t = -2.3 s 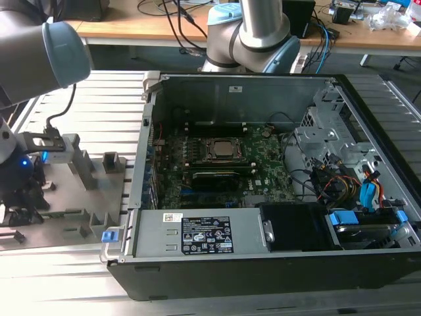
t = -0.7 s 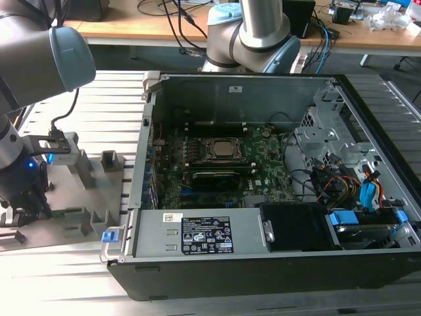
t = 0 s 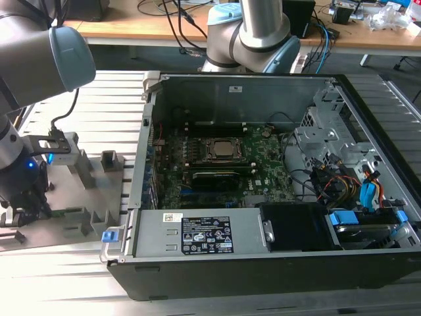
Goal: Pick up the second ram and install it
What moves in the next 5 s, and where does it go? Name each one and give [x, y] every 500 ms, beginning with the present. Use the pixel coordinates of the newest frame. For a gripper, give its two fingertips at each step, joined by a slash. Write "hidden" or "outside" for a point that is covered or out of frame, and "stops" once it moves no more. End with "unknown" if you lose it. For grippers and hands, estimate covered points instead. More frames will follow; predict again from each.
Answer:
green RAM stick: [45, 217] [45, 217] [43, 215] [41, 212] [39, 209] [37, 207] [34, 204] [32, 201] [29, 197] [25, 193] [22, 190]
gripper: [36, 244]/[35, 246] [36, 244]/[35, 246] [35, 244]/[35, 246] [32, 241]/[31, 243] [30, 239]/[29, 241] [27, 237]/[26, 239] [24, 235]/[24, 237] [20, 232]/[20, 234] [16, 228]/[15, 230] [12, 226]/[12, 228] [9, 223]/[8, 225]

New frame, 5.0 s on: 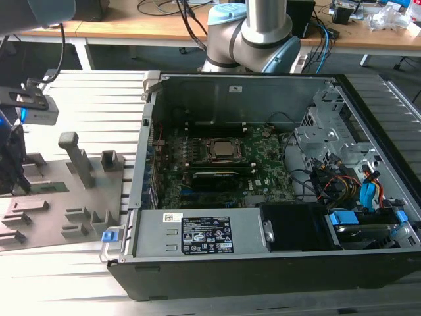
green RAM stick: [22, 190] [17, 184] [12, 178] [7, 172] [3, 167] [2, 162] [2, 158] [1, 154] [0, 149] [0, 143] [0, 134]
gripper: [9, 223]/[8, 225] [4, 219]/[3, 221] outside outside outside outside outside outside outside outside outside

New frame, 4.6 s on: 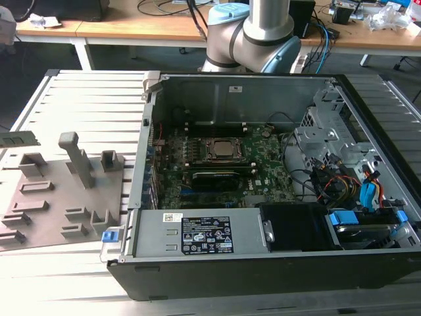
green RAM stick: [0, 142] [0, 133] [0, 120] [0, 104] [0, 95] [0, 93] [0, 93] [16, 93] [31, 93] [43, 93] [62, 93]
gripper: outside outside outside outside outside outside outside outside [10, 127]/[9, 130] [26, 126]/[25, 128] [42, 125]/[42, 127]

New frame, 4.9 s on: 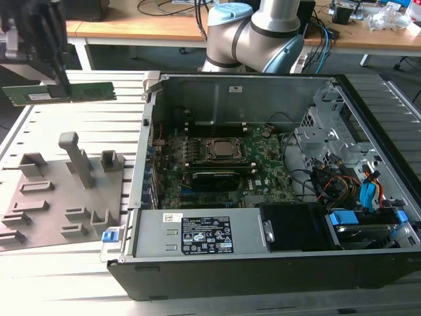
green RAM stick: [60, 93] [73, 93] [91, 93] [112, 93] [131, 94] [147, 94] [163, 94] [176, 93] [185, 92] [195, 93] [207, 95]
gripper: [40, 125]/[39, 128] [55, 124]/[55, 126] [74, 123]/[73, 125] [92, 122]/[92, 124] [111, 120]/[111, 123] [131, 119]/[131, 121] [147, 118]/[147, 120] [160, 115]/[160, 118] [167, 114]/[167, 116] [179, 112]/[179, 114] [194, 113]/[195, 115]

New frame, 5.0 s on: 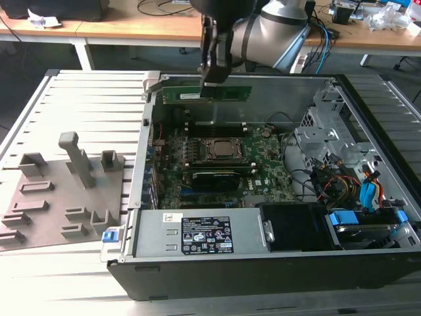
green RAM stick: [207, 95] [214, 100] [221, 106] [228, 111] [234, 115] [235, 115] [237, 116] [239, 116] [239, 116] [239, 116] [238, 119]
gripper: [194, 113]/[195, 115] [204, 115]/[204, 117] [213, 122]/[213, 124] [220, 128]/[220, 130] [223, 129]/[224, 131] [227, 130]/[228, 132] stops

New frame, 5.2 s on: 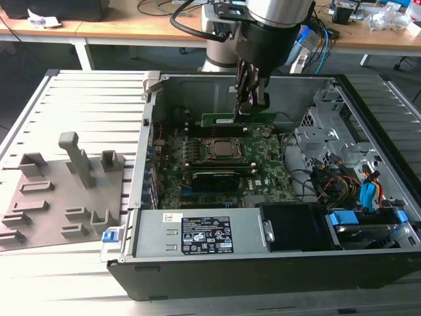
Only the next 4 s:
green RAM stick: [238, 120] [238, 123] [237, 126] [237, 130] [237, 133] [236, 136] [236, 136] [235, 135] [234, 132]
gripper: [229, 134]/[229, 136] [229, 137]/[229, 138] [228, 140]/[229, 142] [228, 143]/[229, 144] [228, 147]/[228, 148] [228, 149]/[228, 151] [227, 150]/[228, 152] [226, 146]/[226, 147] [224, 144]/[224, 145]

